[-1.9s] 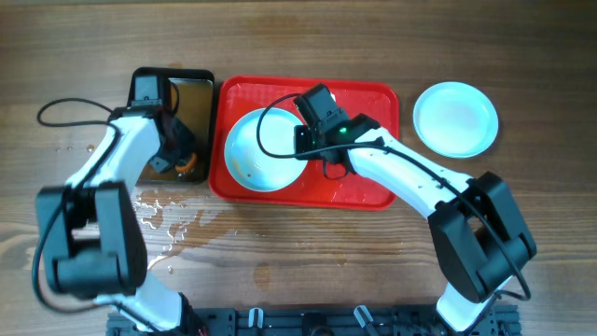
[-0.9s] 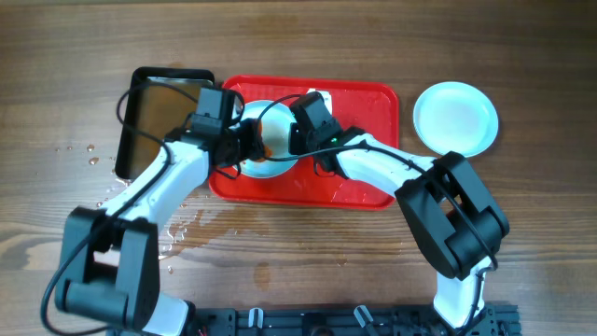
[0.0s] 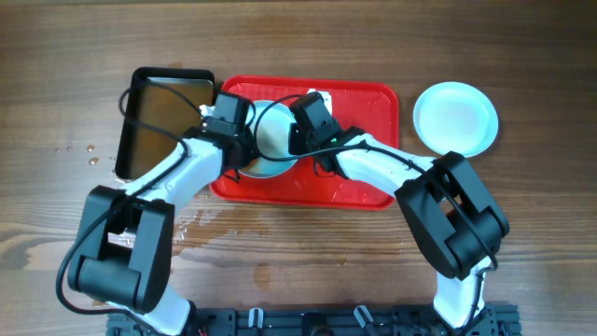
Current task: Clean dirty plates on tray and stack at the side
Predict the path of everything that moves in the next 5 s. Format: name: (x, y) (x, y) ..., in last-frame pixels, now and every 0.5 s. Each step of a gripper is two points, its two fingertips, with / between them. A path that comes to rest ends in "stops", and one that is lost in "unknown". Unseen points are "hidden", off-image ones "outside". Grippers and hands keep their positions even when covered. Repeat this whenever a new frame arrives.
light blue plate: (262, 139) (262, 140) (262, 139) (262, 139) (262, 139) (262, 139) (262, 140) (260, 141) (263, 143) (265, 146) (293, 121)
orange and green sponge: (249, 156) hidden hidden hidden hidden (248, 149) (259, 165) hidden hidden (183, 160) (181, 164)
robot's left gripper: (242, 151)/(242, 151) (263, 165)/(263, 164) (244, 150)/(244, 150) (240, 127)/(240, 126) (243, 135)/(243, 135) (243, 138)/(244, 138) (258, 164)/(258, 164) (218, 142)/(219, 141) (188, 123)/(189, 123) (172, 150)/(173, 149) (156, 162)/(190, 135)
robot's right gripper: (302, 134)/(303, 134) (302, 134)/(303, 134) (303, 134)/(303, 134) (303, 134)/(303, 134) (303, 134)/(303, 134) (303, 134)/(303, 134) (303, 134)/(303, 134) (300, 136)/(301, 136) (301, 136)/(301, 136) (307, 141)/(307, 141) (322, 113)/(322, 113)

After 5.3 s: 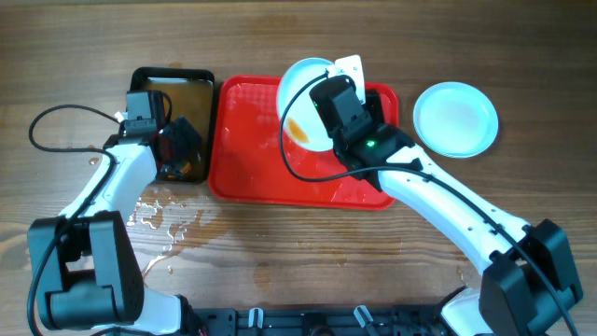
light blue plate: (313, 105) (325, 99) (337, 93) (366, 81) (433, 70) (457, 103) (456, 118) stops
robot's right gripper: (356, 93)/(356, 93) (355, 70)/(356, 70) (365, 58)/(365, 58) (334, 94)/(334, 94) (490, 86)/(490, 87) (490, 121)/(496, 128) (495, 105)/(505, 117) (473, 118)/(473, 118) (470, 123)/(470, 124) (434, 162)/(469, 194) (436, 168)/(464, 210)

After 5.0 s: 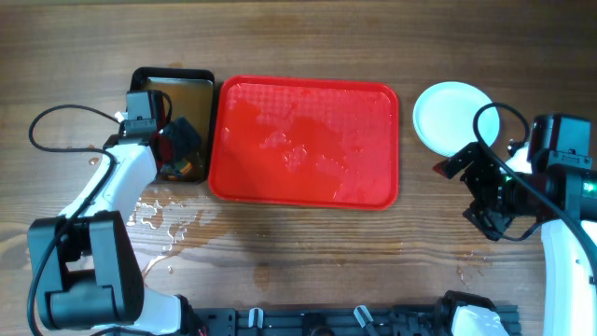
robot's right gripper: (436, 168)/(464, 210) (401, 154)/(432, 169) (415, 170)/(438, 177) (435, 166)/(479, 171) (434, 166)/(480, 171) (434, 166)/(480, 171) (434, 166)/(480, 171) (434, 166)/(480, 171) (434, 166)/(481, 171) (430, 169)/(484, 169) (429, 169)/(482, 169)

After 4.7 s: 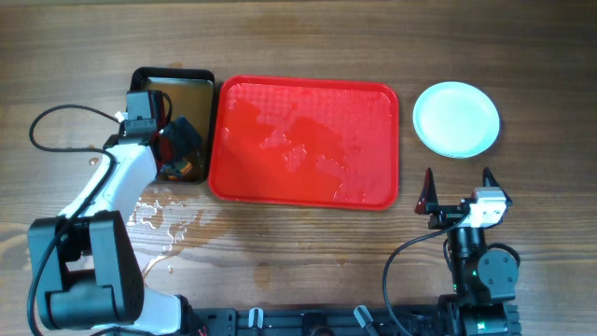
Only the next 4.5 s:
orange and green sponge: (179, 167) (179, 167) (179, 181) (178, 192) (178, 201) (179, 203) stops
black water basin: (167, 125) (167, 125) (165, 143) (167, 168) (169, 189) stops
robot's left gripper: (156, 162)/(190, 135) (156, 162)/(190, 135) (163, 188)/(199, 163) (173, 211)/(208, 190) (174, 194)/(212, 183) (165, 181)/(208, 178) (162, 178)/(211, 180) (155, 179)/(204, 179) stops

